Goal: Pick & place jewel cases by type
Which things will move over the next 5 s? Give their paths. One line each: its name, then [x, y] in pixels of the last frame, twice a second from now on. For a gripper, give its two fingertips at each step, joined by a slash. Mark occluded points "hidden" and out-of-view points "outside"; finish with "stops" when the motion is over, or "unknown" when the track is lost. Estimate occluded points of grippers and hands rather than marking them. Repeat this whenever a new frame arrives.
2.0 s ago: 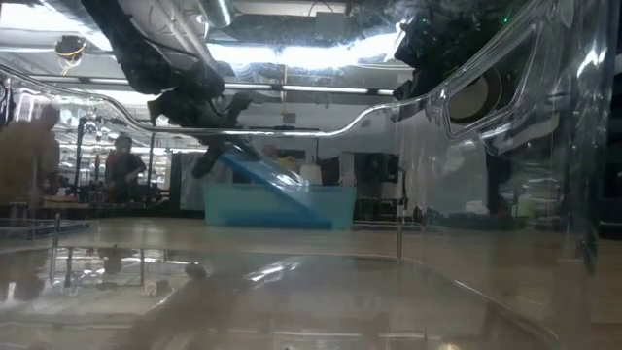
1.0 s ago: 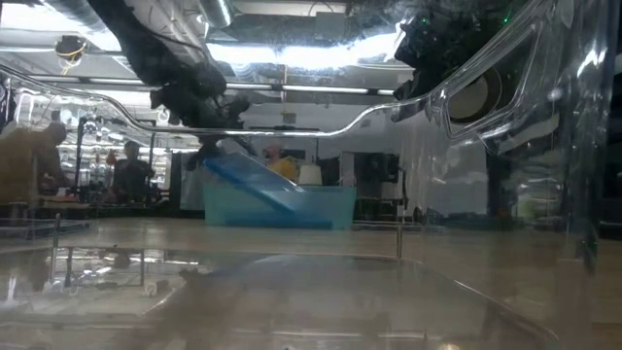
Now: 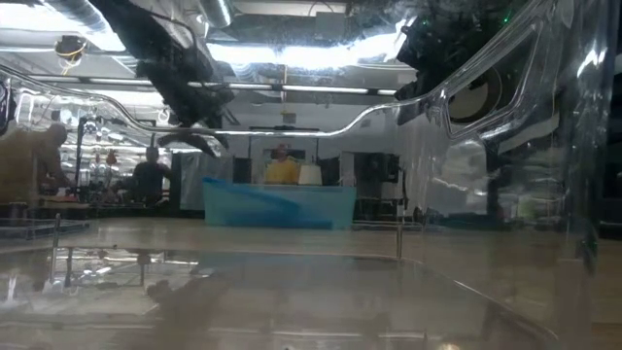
blue jewel case: [255, 199] [255, 199] [255, 199] [258, 203] [262, 208] [264, 211] [262, 211] stops
black and clear jewel case: [474, 223] [474, 223] [474, 223] [470, 223] [467, 223] [459, 223] [437, 228] [414, 232] [396, 235] stops
robot's left gripper: [216, 157]/[227, 149] [196, 162]/[205, 160] [201, 170]/[201, 170] [213, 182]/[213, 182] [227, 152]/[228, 151] [228, 60]/[228, 60] [223, 46]/[224, 46] [223, 43]/[223, 43] [227, 52]/[227, 51] [226, 63]/[226, 62] [234, 124]/[239, 112]
robot's right gripper: [401, 120]/[400, 121] [401, 121]/[401, 121] [402, 121]/[401, 121] [403, 122]/[403, 122] [410, 126]/[409, 126] [381, 189]/[380, 189] [385, 226]/[385, 226] [392, 233]/[392, 234] [373, 226]/[372, 226] [380, 181]/[380, 181] [465, 220]/[465, 221]

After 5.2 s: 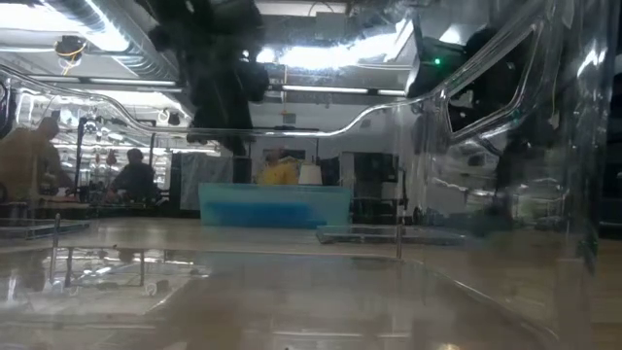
black and clear jewel case: [391, 235] [391, 235] [391, 235] [397, 235] [408, 235] [411, 210] [411, 199] [413, 196] [408, 199] [394, 213] [380, 227]
robot's left gripper: [242, 155]/[248, 144] [295, 185]/[307, 169] [294, 225]/[320, 200] [319, 243]/[347, 214] [336, 234]/[360, 205] [341, 190]/[363, 158] [351, 160]/[370, 127] [359, 150]/[377, 115] [366, 140]/[382, 107] [318, 188]/[337, 169] [299, 221]/[319, 207]
robot's right gripper: [479, 235]/[479, 235] [467, 237]/[466, 238] [460, 241]/[460, 241] [463, 247]/[463, 247] [459, 245]/[458, 245] [459, 245]/[458, 245] [456, 243]/[455, 243] [456, 243]/[455, 243] [455, 243]/[454, 243] [455, 243]/[454, 243] [450, 251]/[449, 251]

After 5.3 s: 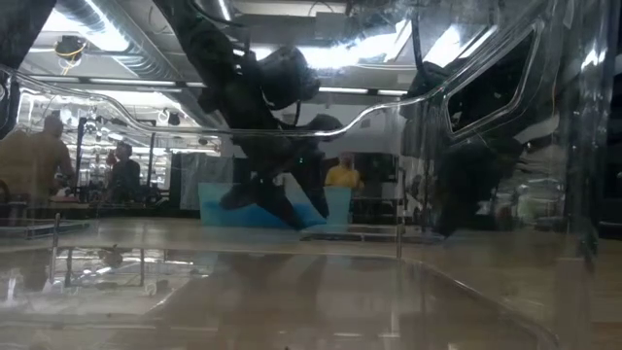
black and clear jewel case: [371, 235] [367, 234] [363, 233] [363, 226] [365, 216] [367, 205] [364, 210] [357, 224] [356, 232] [361, 227] [363, 203]
robot's left gripper: [303, 231]/[324, 217] [318, 226]/[337, 210] [339, 147]/[354, 127] [278, 205]/[296, 195] [297, 234]/[309, 228] [322, 214]/[331, 207] [348, 139]/[355, 129] [314, 191]/[323, 184] [298, 238]/[305, 235] [306, 222]/[310, 218] [328, 167]/[331, 163]

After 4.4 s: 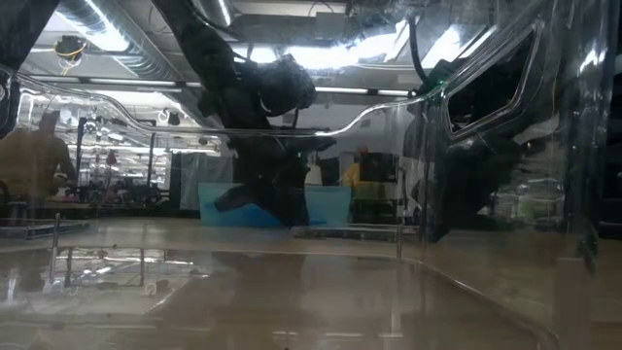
black and clear jewel case: [361, 232] [361, 206] [371, 191] [378, 182] [375, 185] [369, 188] [368, 184] [360, 123] [342, 37] hidden hidden
robot's left gripper: [305, 230]/[310, 227] [317, 186]/[321, 182] [345, 149]/[349, 144] [345, 151]/[357, 135] [351, 146]/[368, 119] [350, 168]/[366, 147] [351, 167]/[353, 165] [347, 104]/[348, 102] outside outside outside
robot's right gripper: [443, 258]/[442, 258] [442, 258]/[442, 258] [441, 257]/[440, 257] [440, 256]/[439, 257] [440, 257]/[439, 257] [440, 257]/[440, 257] [439, 247]/[438, 248] [437, 194]/[437, 194] [404, 73]/[404, 73] [414, 16]/[413, 16] [415, 12]/[414, 13]

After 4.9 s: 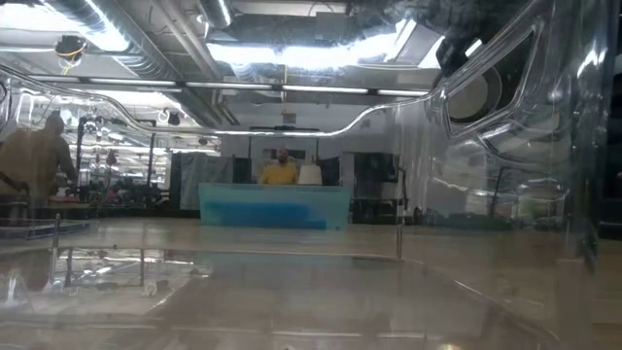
black and clear jewel case: hidden hidden hidden hidden hidden hidden hidden [335, 12] [312, 65] [287, 64] [264, 78]
clear plastic bin: [292, 209] [292, 209] [292, 209] [292, 209] [292, 209] [292, 209] [286, 209] [276, 209] [273, 209] [263, 209] [260, 209]
robot's right gripper: [415, 12]/[415, 13] [414, 14]/[414, 15] [414, 14]/[414, 15] [424, 4]/[424, 5] [429, 4]/[429, 5] [434, 1]/[433, 2] outside outside outside outside outside

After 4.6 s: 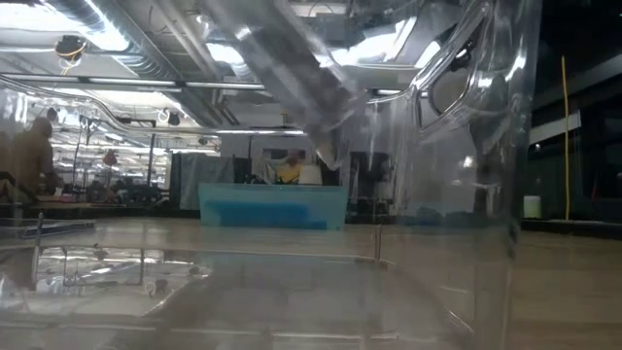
black and clear jewel case: [282, 60] [259, 82] [237, 104] [209, 130] [157, 167] [106, 192] [102, 277] stops
clear plastic bin: [260, 209] [260, 209] [260, 209] [260, 209] [254, 209] [228, 209] stops
dark clear-edged jewel case: [37, 228] [37, 228] [37, 228] [37, 228] [37, 228] hidden [37, 228] [37, 228] [37, 228] [37, 228] [91, 228]
robot's left gripper: outside outside outside [196, 10]/outside [130, 65]/[184, 6] [25, 2]/outside outside outside outside/[1, 133] outside [34, 230]/[34, 230]
robot's right gripper: outside outside outside outside outside outside [546, 18]/[544, 19] [536, 25]/[535, 26] [441, 39]/[441, 40] [425, 56]/[424, 57] [421, 66]/[420, 66]

